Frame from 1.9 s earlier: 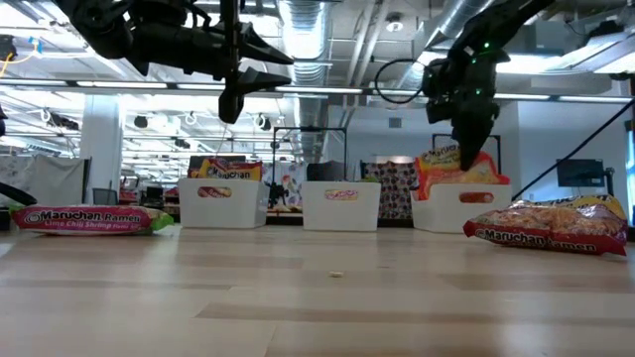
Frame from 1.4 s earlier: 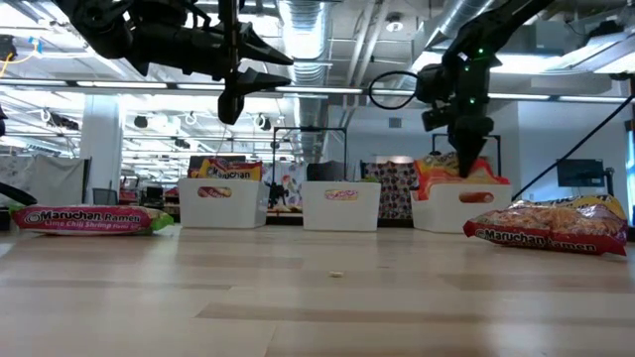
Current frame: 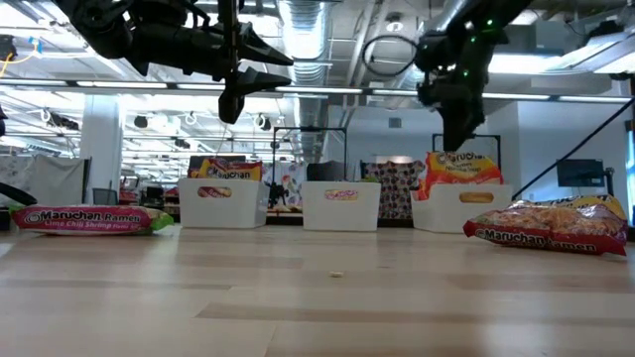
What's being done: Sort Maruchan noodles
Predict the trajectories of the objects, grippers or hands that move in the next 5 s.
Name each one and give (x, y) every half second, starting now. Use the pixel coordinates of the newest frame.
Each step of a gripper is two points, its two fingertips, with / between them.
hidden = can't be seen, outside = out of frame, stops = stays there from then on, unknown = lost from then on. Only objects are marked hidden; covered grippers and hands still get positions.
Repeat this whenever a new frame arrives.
robot's left gripper: (290, 80)/(292, 65) (290, 80)/(292, 65) (290, 80)/(292, 65) (287, 76)/(289, 60) (268, 63)/(269, 48) (251, 74)/(252, 59) (246, 71)/(245, 55) (244, 72)/(243, 55) (246, 75)/(246, 59) stops
robot's right gripper: (445, 151)/(450, 154) (454, 188)/(456, 189) (447, 160)/(450, 161) (463, 130)/(467, 134) (475, 85)/(479, 94) (519, 48)/(527, 66) outside outside outside outside outside

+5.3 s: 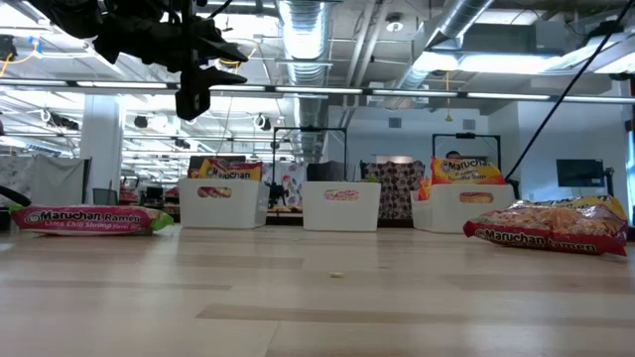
pink and green Maruchan ramen packet: hidden hidden hidden hidden hidden hidden hidden hidden (630, 231) (622, 238) (617, 242)

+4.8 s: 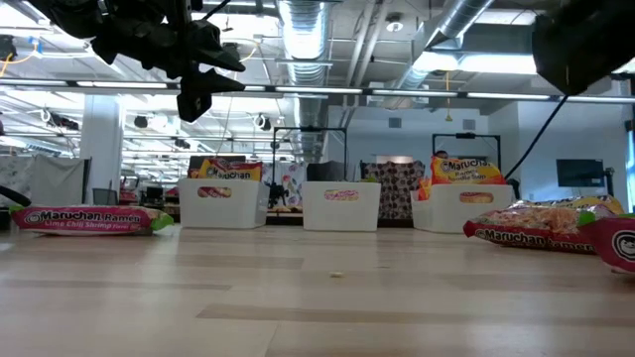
pink and green Maruchan ramen packet: (617, 242) (617, 242) (617, 242) (617, 242) (617, 242) (617, 242) (617, 242) (614, 240) (608, 236) (592, 199) (531, 107)
robot's left gripper: (244, 85)/(244, 69) (244, 84)/(244, 69) (246, 88)/(246, 74) (246, 91)/(247, 77) (245, 91)/(247, 77) (242, 88)/(243, 73) (236, 95)/(237, 79) (236, 96)/(237, 80) (236, 96)/(237, 80) (237, 94)/(238, 79) (242, 85)/(243, 69)
robot's right gripper: outside (629, 93)/(629, 96) (629, 65)/(629, 67) outside outside outside outside outside outside outside (564, 88)/(565, 90)

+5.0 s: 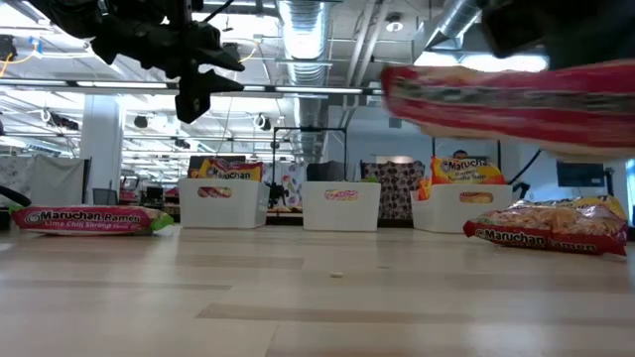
pink and green Maruchan ramen packet: (531, 107) (403, 104) (355, 106) (356, 100) (355, 88) (348, 113) (344, 153) (341, 165) (343, 181) (344, 188) (343, 189)
robot's left gripper: (242, 85)/(243, 69) (247, 81)/(248, 65) (254, 73)/(255, 58) (254, 81)/(257, 67) (254, 82)/(257, 68) (254, 82)/(257, 69) (252, 87)/(255, 74) stops
robot's right gripper: (564, 88)/(565, 90) (394, 82)/(394, 83) (365, 96)/(365, 96) (371, 83)/(371, 84) (369, 67)/(370, 68) (356, 100)/(356, 100) (351, 146)/(351, 146) (348, 150)/(348, 150) (351, 164)/(351, 164) (348, 172)/(349, 171) (343, 150)/(346, 149)

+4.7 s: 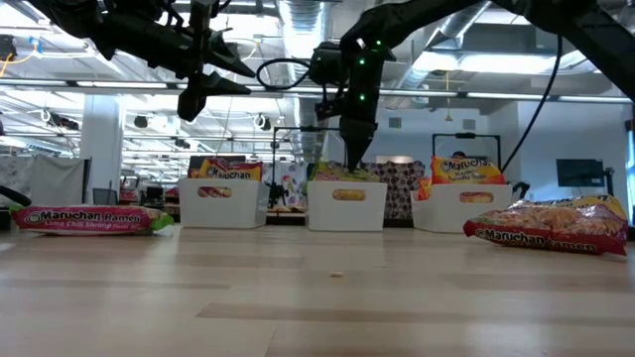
robot's left gripper: (251, 90)/(254, 76) (251, 90)/(254, 76) (251, 90)/(254, 76) (251, 89)/(254, 76) (251, 89)/(254, 76) (247, 96)/(251, 83) (246, 98)/(250, 85) (240, 73)/(242, 57) (218, 53)/(218, 37) stops
robot's right gripper: (350, 169)/(351, 167) (311, 130)/(315, 134) (301, 147)/(306, 150) (306, 185)/(311, 186) (316, 193)/(322, 192) (295, 189)/(303, 190) (324, 160)/(330, 163) (367, 136)/(373, 143) (373, 71)/(380, 80) (441, 55)/(451, 61) (525, 79)/(540, 86)

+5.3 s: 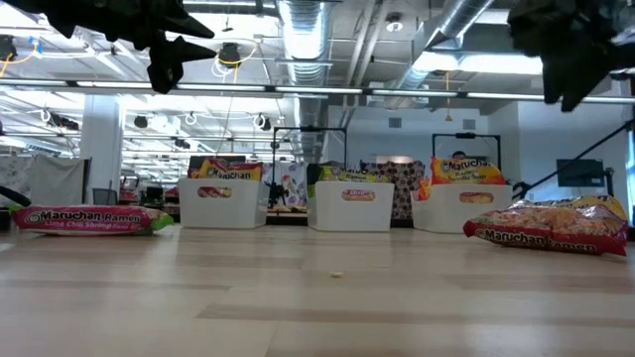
red and yellow Maruchan ramen packet: (552, 225) (550, 226) (547, 227) (545, 226) (526, 224) (499, 214) (444, 161) (397, 106) (367, 66) (359, 53) (361, 52)
robot's left gripper: (215, 51)/(214, 35) (215, 51)/(214, 35) (215, 51)/(214, 35) (215, 53)/(215, 37) (216, 54)/(215, 38) (215, 58)/(214, 37) (218, 63)/(221, 36) (230, 54)/(230, 25) (257, 59)/(257, 30) (288, 53)/(287, 24) (329, 57)/(327, 27)
robot's right gripper: (550, 102)/(568, 110) (551, 145)/(569, 155) (568, 191)/(586, 198) (550, 215)/(570, 224) (544, 237)/(553, 241) (510, 213)/(511, 213) (439, 125)/(440, 126) (392, 62)/(392, 62) (375, 28)/(375, 29) (372, 19)/(372, 19) (374, 15)/(374, 16)

